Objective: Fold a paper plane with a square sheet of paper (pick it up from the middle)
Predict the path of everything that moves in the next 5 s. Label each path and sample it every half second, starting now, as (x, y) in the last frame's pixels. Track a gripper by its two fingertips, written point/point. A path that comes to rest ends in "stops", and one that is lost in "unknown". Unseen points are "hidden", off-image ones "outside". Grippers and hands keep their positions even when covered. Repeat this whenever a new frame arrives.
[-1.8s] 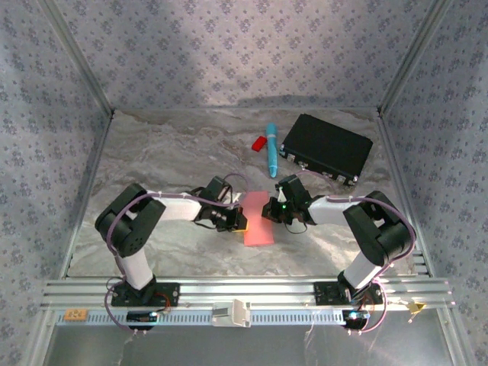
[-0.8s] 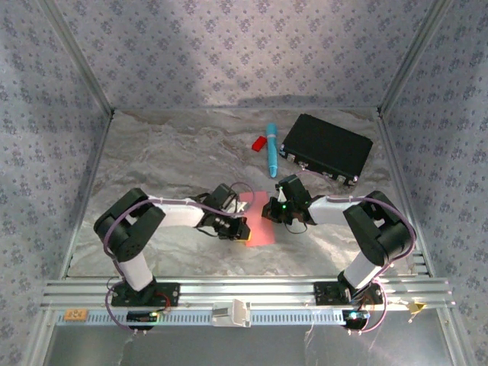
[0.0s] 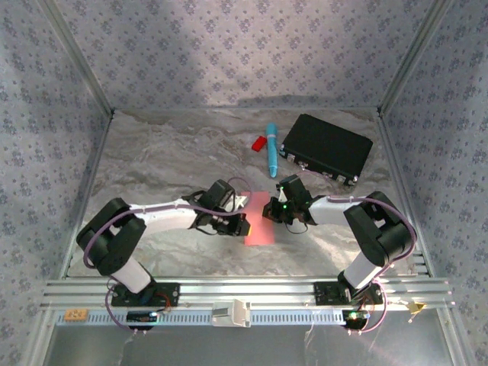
robot's left gripper: (249, 233)/(249, 233) (250, 204)/(250, 204) (251, 201)/(251, 201) stops
robot's right gripper: (265, 215)/(265, 215) (265, 215)/(265, 215) (265, 215)/(265, 215) (269, 210)/(273, 212) (270, 234)/(279, 238) (270, 240)/(279, 245) (271, 241)/(278, 245) (271, 240)/(278, 245) (266, 236)/(272, 240) (264, 237)/(272, 242) (265, 239)/(273, 244)

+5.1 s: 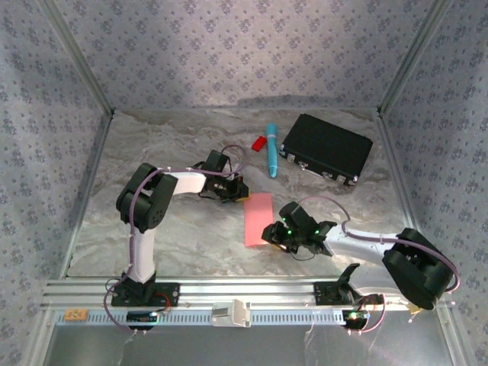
robot's left gripper: (249, 198)/(249, 198) (249, 198)/(249, 198) (249, 198)/(249, 198) (249, 198)/(249, 198) (249, 198)/(249, 198) (250, 200)/(250, 200) (245, 188)/(253, 186) (236, 196)/(245, 195) (235, 196)/(244, 195) (237, 200)/(246, 200) (247, 206)/(255, 209)
robot's right gripper: (264, 237)/(272, 242) (262, 233)/(270, 238) (261, 231)/(269, 236) (258, 227)/(267, 232) (260, 219)/(269, 224) (262, 219)/(267, 222) (264, 220)/(265, 221) (267, 217)/(268, 218) (274, 216)/(274, 217) stops

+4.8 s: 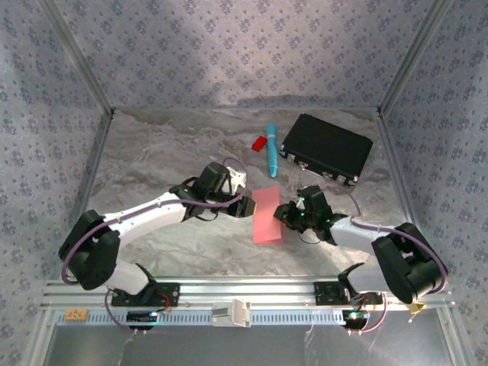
robot's left gripper: (247, 206)/(254, 208) (247, 207)/(254, 209) (245, 203)/(252, 206) (257, 221)/(265, 229) (260, 228)/(269, 241) (264, 225)/(272, 238) (268, 230)/(269, 231) (270, 231)/(270, 231) (270, 231)/(270, 231) stops
robot's right gripper: (274, 214)/(276, 216) (272, 216)/(272, 216) (267, 213)/(267, 213) (268, 213)/(269, 213) (268, 211)/(268, 211) (268, 211)/(268, 211) (267, 210)/(269, 212) (281, 206)/(286, 210) (284, 217)/(286, 218) (277, 227)/(278, 227) (274, 223)/(275, 223)

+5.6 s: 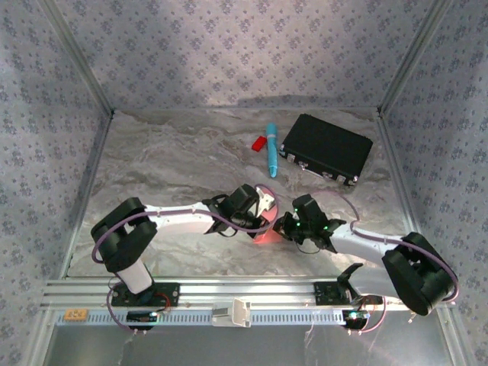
robot's left gripper: (267, 226)/(267, 226) (263, 226)/(263, 226) (260, 220)/(260, 220) (258, 223)/(258, 223) (259, 226)/(259, 226) (259, 230)/(259, 230) (260, 226)/(260, 226) stops

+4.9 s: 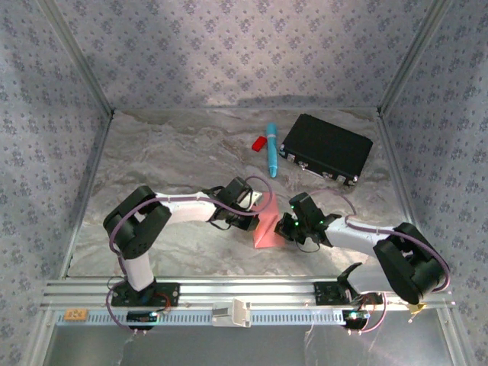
robot's right gripper: (277, 231)/(277, 231) (277, 231)/(277, 231) (276, 225)/(276, 226) (266, 221)/(267, 221) (263, 221)/(264, 221) (267, 227)/(267, 227) (269, 217)/(269, 217) (274, 219)/(274, 219) (276, 219)/(276, 219) (281, 216)/(282, 216) (271, 216)/(271, 216)

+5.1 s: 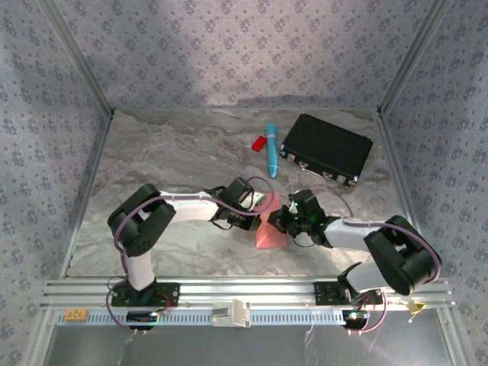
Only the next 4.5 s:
robot's left gripper: (258, 227)/(258, 227) (258, 227)/(258, 227) (258, 227)/(258, 227) (250, 215)/(255, 216) (269, 233)/(269, 233) (270, 238)/(270, 238) (265, 242)/(265, 242) (261, 246)/(261, 246) (258, 246)/(258, 246) (266, 234)/(266, 234)

